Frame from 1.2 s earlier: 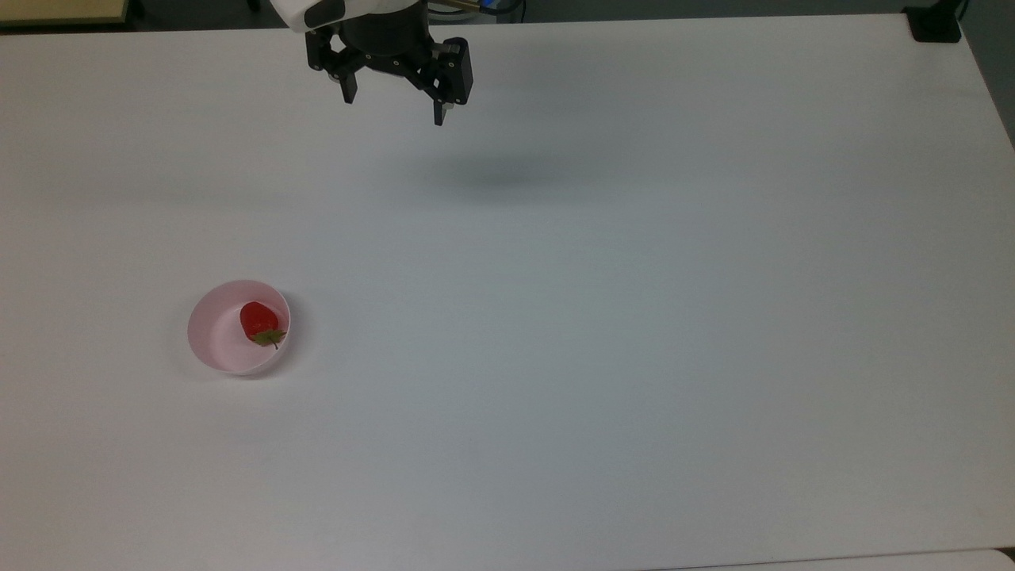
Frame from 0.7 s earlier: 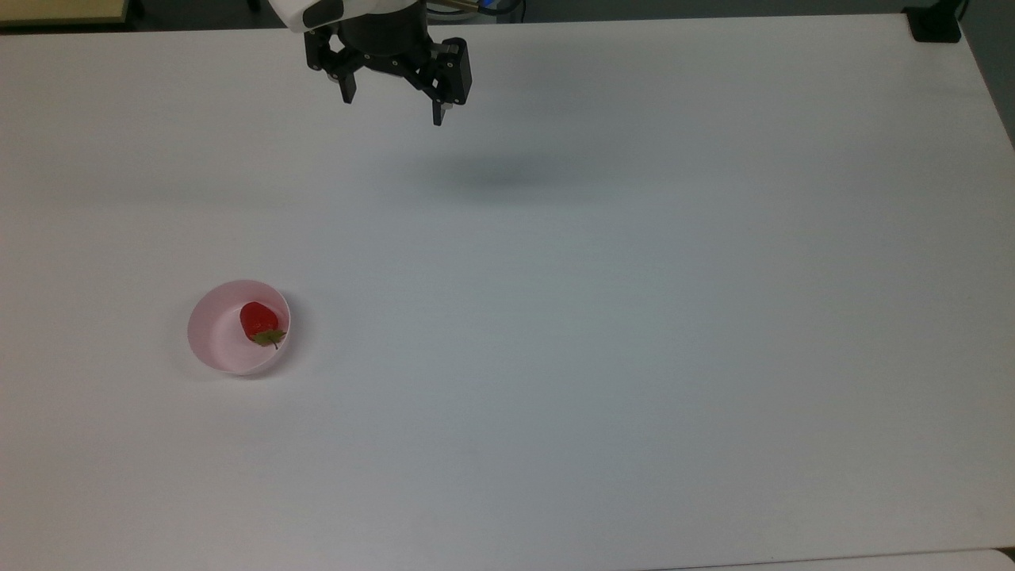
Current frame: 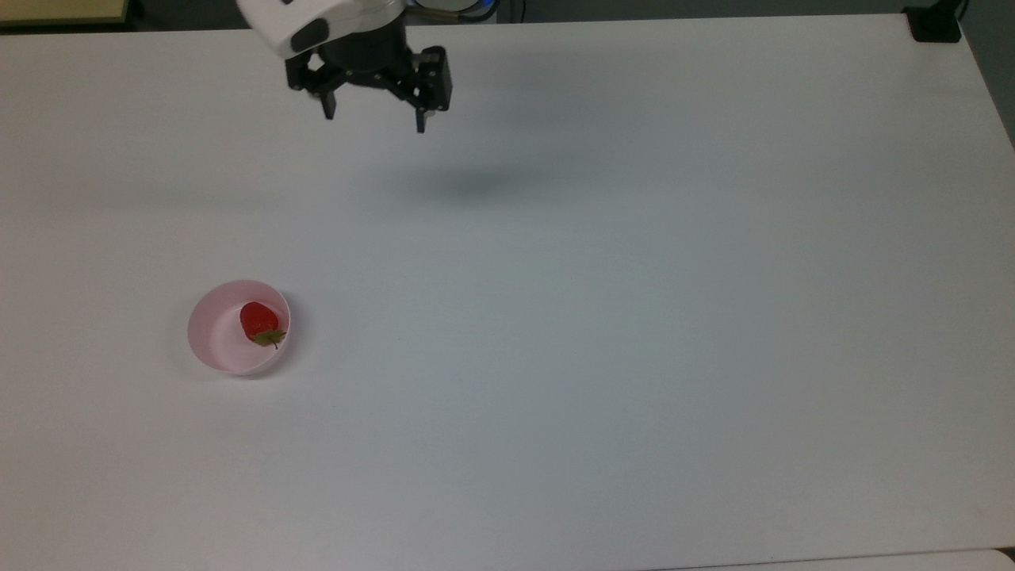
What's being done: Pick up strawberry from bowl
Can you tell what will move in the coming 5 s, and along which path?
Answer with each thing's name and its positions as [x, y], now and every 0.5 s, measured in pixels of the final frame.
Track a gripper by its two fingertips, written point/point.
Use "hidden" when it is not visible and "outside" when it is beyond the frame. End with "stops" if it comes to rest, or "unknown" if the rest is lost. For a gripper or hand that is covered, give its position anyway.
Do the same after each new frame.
gripper: [334, 111]/[417, 122] [243, 202]/[324, 210] [192, 268]/[272, 260] [199, 294]/[272, 283] [210, 316]/[270, 307] [224, 323]/[276, 314] [233, 336]/[273, 329] [238, 338]/[260, 334] [221, 337]/[264, 331] [221, 300]/[273, 302] [223, 294]/[271, 300]

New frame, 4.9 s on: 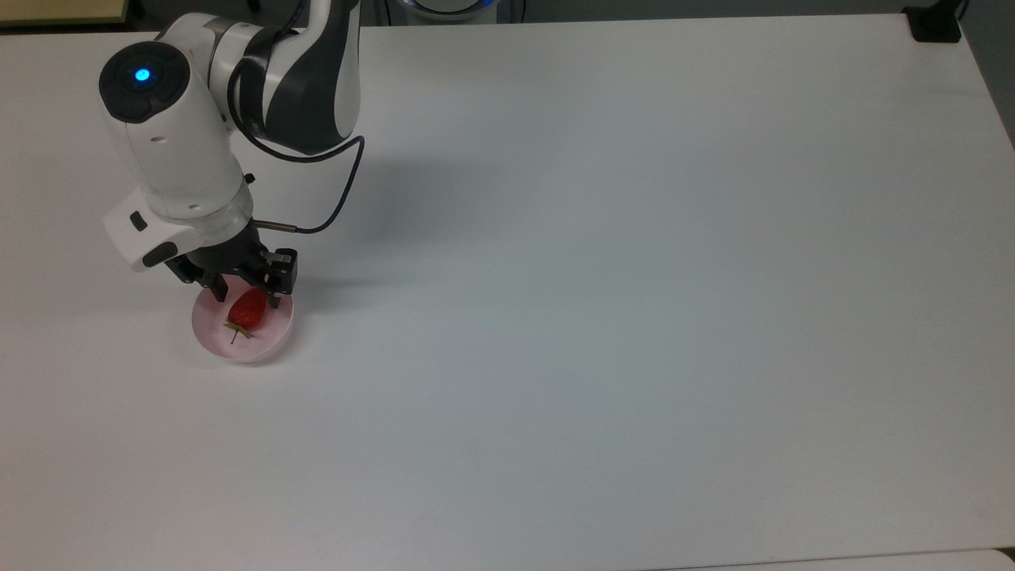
red strawberry: [246, 312] [245, 312] [244, 313] [245, 314] [233, 308] [197, 247] [150, 217] [128, 219] stops
gripper: [225, 295]/[274, 301] [218, 293]/[266, 300] [219, 306]/[265, 316] [234, 312]/[266, 319] [220, 308]/[253, 316] [183, 249]/[219, 251] [122, 208]/[157, 204] [109, 225]/[148, 222] [87, 227]/[163, 227] [237, 186]/[317, 196] [348, 114]/[431, 128]

